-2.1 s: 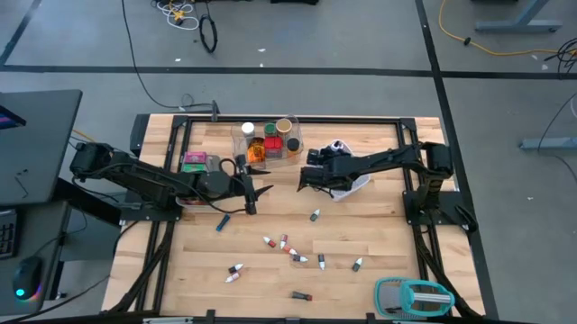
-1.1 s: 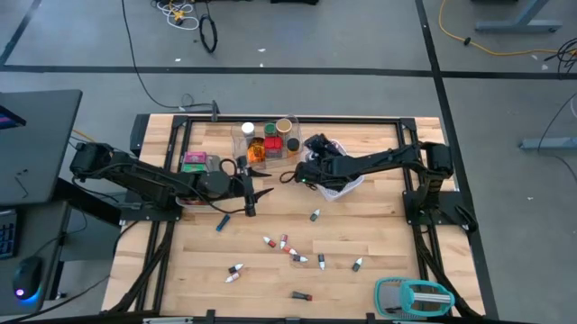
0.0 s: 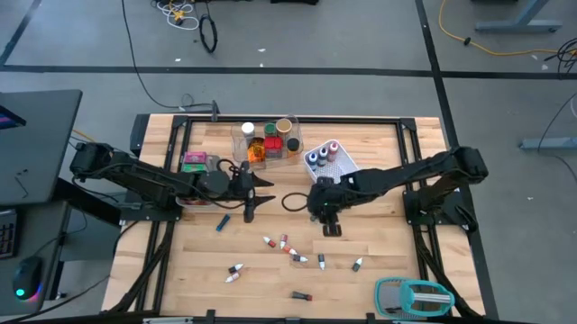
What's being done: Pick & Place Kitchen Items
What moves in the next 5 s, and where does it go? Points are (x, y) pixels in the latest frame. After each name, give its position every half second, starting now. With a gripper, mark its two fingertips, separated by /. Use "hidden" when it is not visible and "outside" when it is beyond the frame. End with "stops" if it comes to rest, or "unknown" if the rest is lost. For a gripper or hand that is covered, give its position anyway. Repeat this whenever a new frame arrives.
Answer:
small green bottle: (315, 215) hidden hidden hidden hidden hidden hidden hidden hidden (333, 178) (333, 178)
robot's right gripper: (315, 218)/(315, 209) (315, 230)/(310, 217) (315, 223)/(312, 211) (316, 223)/(314, 214) (317, 223)/(317, 219) (322, 194)/(322, 189) (333, 178)/(334, 174) (332, 177)/(336, 169) (319, 183)/(320, 172) (325, 249)/(318, 239) (327, 268)/(319, 261)

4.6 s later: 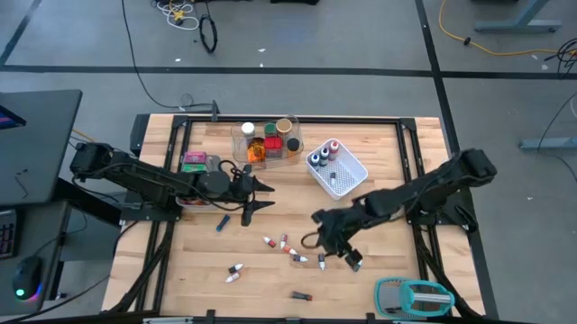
small black bottle: (321, 262) hidden hidden hidden hidden hidden hidden hidden (342, 164) stops
robot's right gripper: (324, 256)/(317, 247) (326, 267)/(317, 259) (323, 263)/(316, 257) (318, 239)/(316, 234) (336, 163)/(338, 158) (335, 169)/(337, 163) (330, 168)/(333, 159) (315, 195)/(316, 184) (297, 249)/(295, 234) (298, 269)/(297, 256) (298, 263)/(298, 253)

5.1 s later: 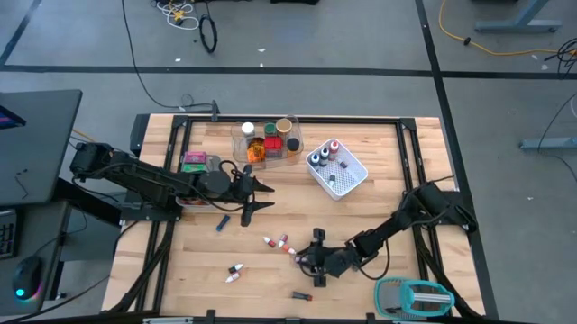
small dark purple bottle: (302, 259) hidden hidden hidden hidden hidden (339, 171) stops
robot's right gripper: (297, 262)/(297, 254) (308, 221)/(310, 216) (336, 168)/(341, 164) (338, 172)/(341, 167) (336, 171)/(342, 164) (321, 180)/(324, 171) (332, 230)/(329, 220) (351, 264)/(344, 256) (361, 273)/(353, 265) (361, 269)/(353, 263) (351, 266)/(346, 260)

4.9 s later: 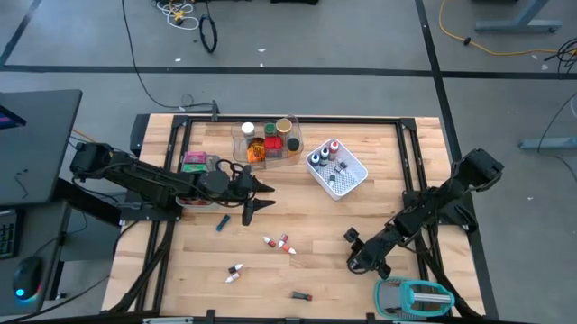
robot's right gripper: (352, 268)/(346, 261) (332, 240)/(330, 235) (322, 177)/(324, 173) (327, 174)/(329, 169) (324, 167)/(331, 158) (312, 178)/(316, 166) (311, 184)/(314, 171) stops

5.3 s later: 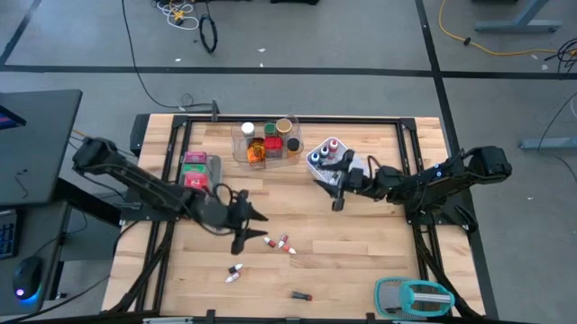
robot's left gripper: (269, 220)/(268, 233) (240, 221)/(245, 232) (218, 222)/(227, 229) (216, 223)/(224, 230) (228, 226)/(231, 229) (277, 200)/(280, 204) (305, 172)/(307, 177) (319, 169)/(321, 174) (332, 166)/(334, 170) (326, 167)/(329, 177) (304, 172)/(307, 183)
robot's right gripper: (313, 179)/(316, 166) (320, 161)/(327, 148) (319, 163)/(325, 151) (319, 163)/(325, 151) (319, 163)/(325, 151) (324, 157)/(333, 147) (359, 145)/(372, 138) (351, 181)/(357, 168) stops

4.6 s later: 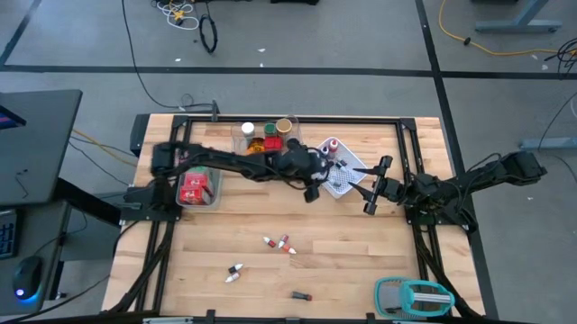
small orange-red bottle: (289, 250) (289, 250) (289, 250) (289, 250) (289, 250) (292, 250) (295, 245) (321, 214) hidden hidden hidden
robot's left gripper: (325, 169)/(328, 180) (298, 178)/(300, 189) (270, 218)/(270, 229) (266, 222)/(265, 232) stops
robot's right gripper: (349, 182)/(353, 169) (348, 182)/(353, 169) (350, 184)/(353, 171) (318, 216)/(316, 202) (289, 253)/(288, 239) (290, 254)/(292, 243) (293, 248)/(294, 244) (321, 215)/(322, 211) (344, 184)/(347, 180) (345, 174)/(351, 167) (310, 178)/(316, 169)

